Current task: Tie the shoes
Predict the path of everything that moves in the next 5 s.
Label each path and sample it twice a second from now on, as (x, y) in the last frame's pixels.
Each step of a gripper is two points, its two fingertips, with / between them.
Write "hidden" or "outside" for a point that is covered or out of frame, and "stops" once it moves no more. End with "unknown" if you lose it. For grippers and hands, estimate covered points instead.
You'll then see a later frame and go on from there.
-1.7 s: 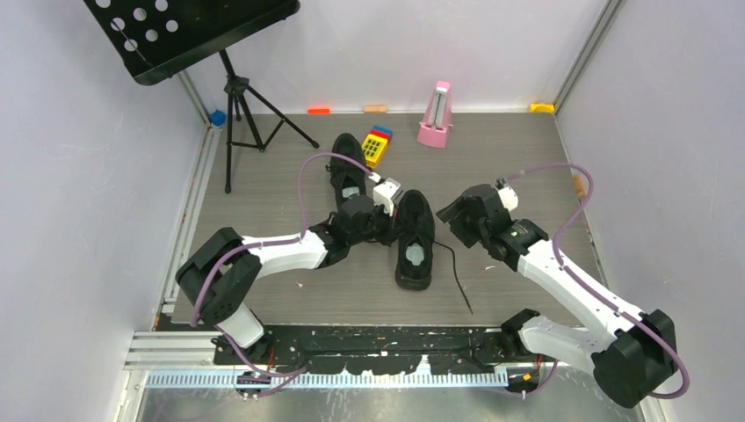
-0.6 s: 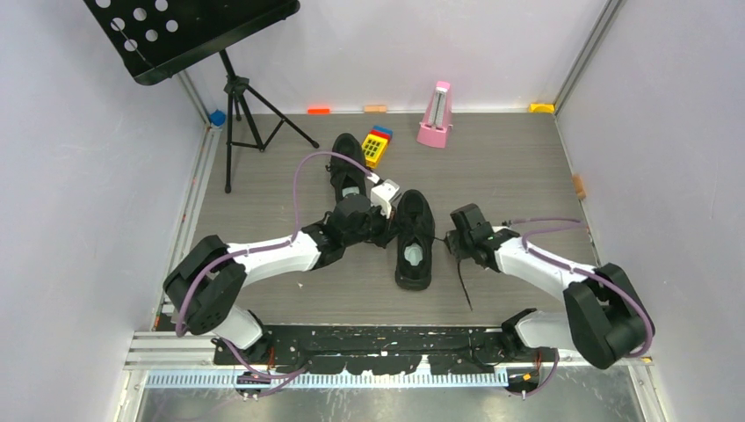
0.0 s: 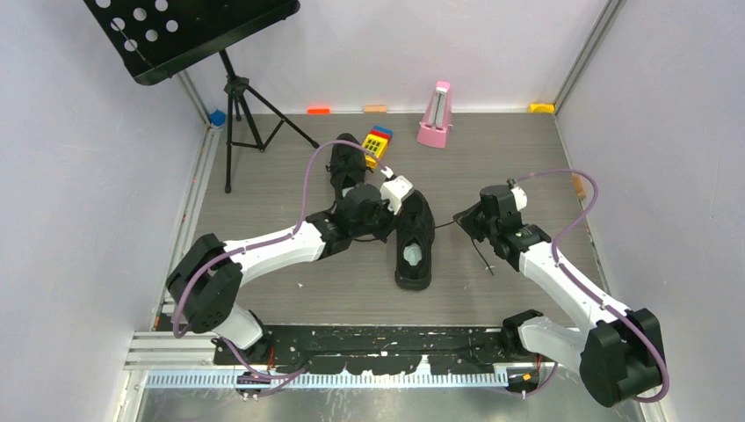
robot's right gripper: (456, 217)/(456, 217) (430, 203)/(430, 203) (418, 200)/(418, 200) (408, 204)/(408, 204) (408, 195)/(408, 195) (410, 203)/(411, 203) (413, 210)/(423, 215) (418, 201)/(437, 208) (406, 192)/(418, 195) (405, 207)/(412, 210) (408, 209)/(414, 212)

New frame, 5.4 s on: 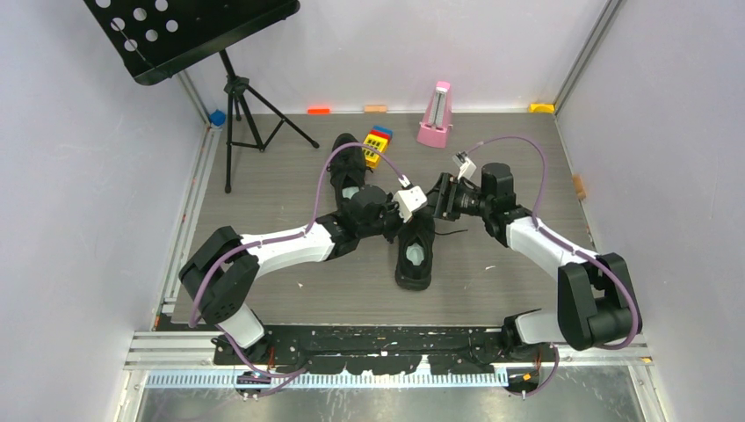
robot's left gripper: (412, 221)/(412, 222) (413, 222)/(413, 222) (413, 222)/(413, 222) (412, 222)/(412, 222) (412, 221)/(412, 222) (399, 210)/(405, 218) (403, 230)/(405, 232) (414, 226)/(415, 227) (415, 221)/(416, 222) (414, 217)/(419, 219) (412, 214)/(421, 217)

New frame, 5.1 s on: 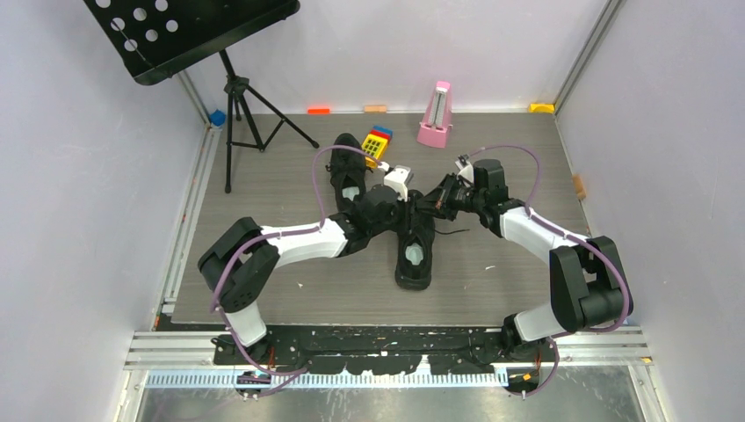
robot's left gripper: (412, 213)/(421, 216) (415, 212)/(422, 214) (414, 212)/(415, 212) (406, 211)/(406, 211) (401, 220)/(402, 220) (399, 235)/(400, 235) (411, 230)/(412, 230) (412, 221)/(415, 223) (416, 219)/(417, 220) (419, 216)/(421, 217) (418, 213)/(424, 215)
robot's right gripper: (412, 207)/(412, 207) (416, 205)/(416, 205) (416, 204)/(416, 204) (415, 207)/(415, 207) (414, 205)/(414, 205) (412, 216)/(412, 216) (412, 222)/(412, 222) (413, 215)/(413, 215) (414, 210)/(414, 210) stops

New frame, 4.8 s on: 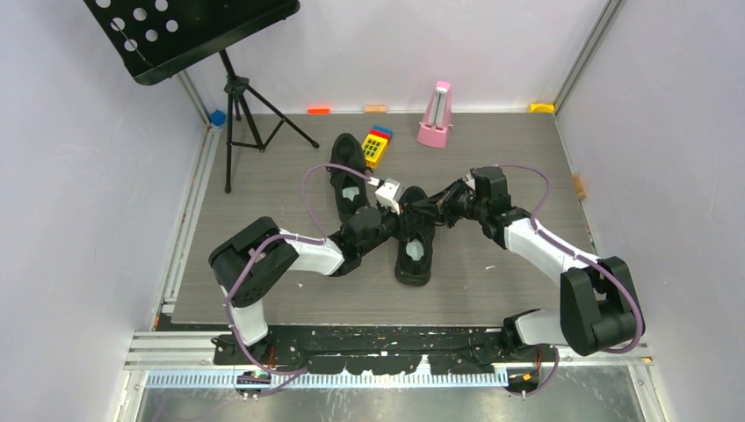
robot's left gripper: (419, 213)/(423, 215) (419, 210)/(427, 214) (422, 207)/(429, 210) (426, 205)/(426, 205) (415, 210)/(415, 211) (419, 207)/(424, 211) (420, 203)/(427, 208) (421, 198)/(428, 203) (427, 197)/(429, 200) (426, 199)/(427, 199) (420, 205)/(421, 206)

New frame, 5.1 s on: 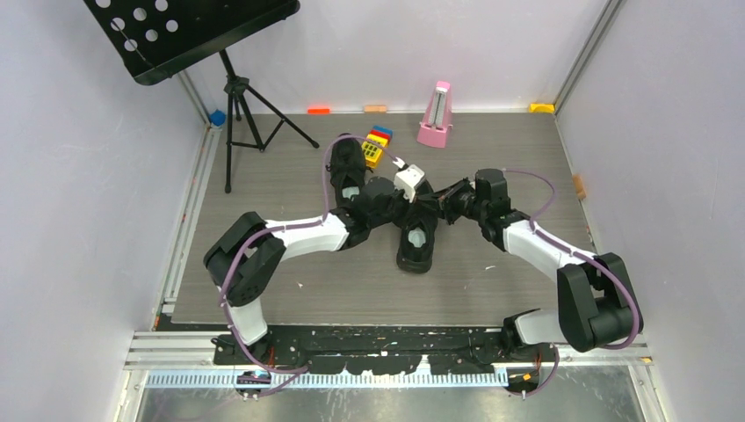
robot's right gripper: (417, 200)/(417, 200) (421, 207)/(421, 207) (420, 213)/(420, 213) (421, 210)/(423, 212) (423, 209)/(425, 212) (424, 206)/(429, 212) (425, 203)/(432, 212) (428, 200)/(432, 205) (427, 201)/(429, 205) (428, 208)/(428, 208) (436, 215)/(436, 215)

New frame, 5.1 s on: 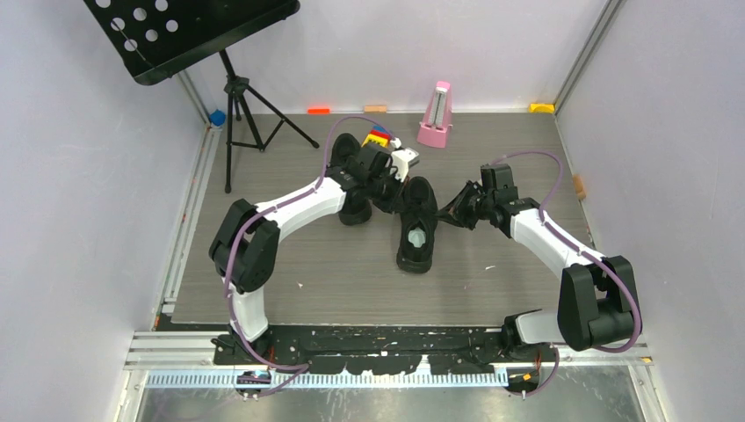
robot's left gripper: (405, 209)/(406, 209) (396, 215)/(396, 215) (386, 220)/(386, 220) (384, 220)/(385, 220) (384, 221)/(384, 221) (384, 222)/(384, 222) (361, 196)/(389, 209) (271, 202)/(307, 200) (246, 222)/(278, 212) (250, 214)/(281, 209) (256, 209)/(286, 207)
robot's right gripper: (437, 216)/(437, 216) (444, 221)/(444, 221) (450, 225)/(450, 225) (453, 224)/(453, 224) (453, 226)/(453, 226) (453, 225)/(453, 225) (440, 197)/(465, 211) (488, 183)/(515, 198) (501, 202)/(532, 214) (497, 206)/(527, 216) (492, 198)/(521, 207)

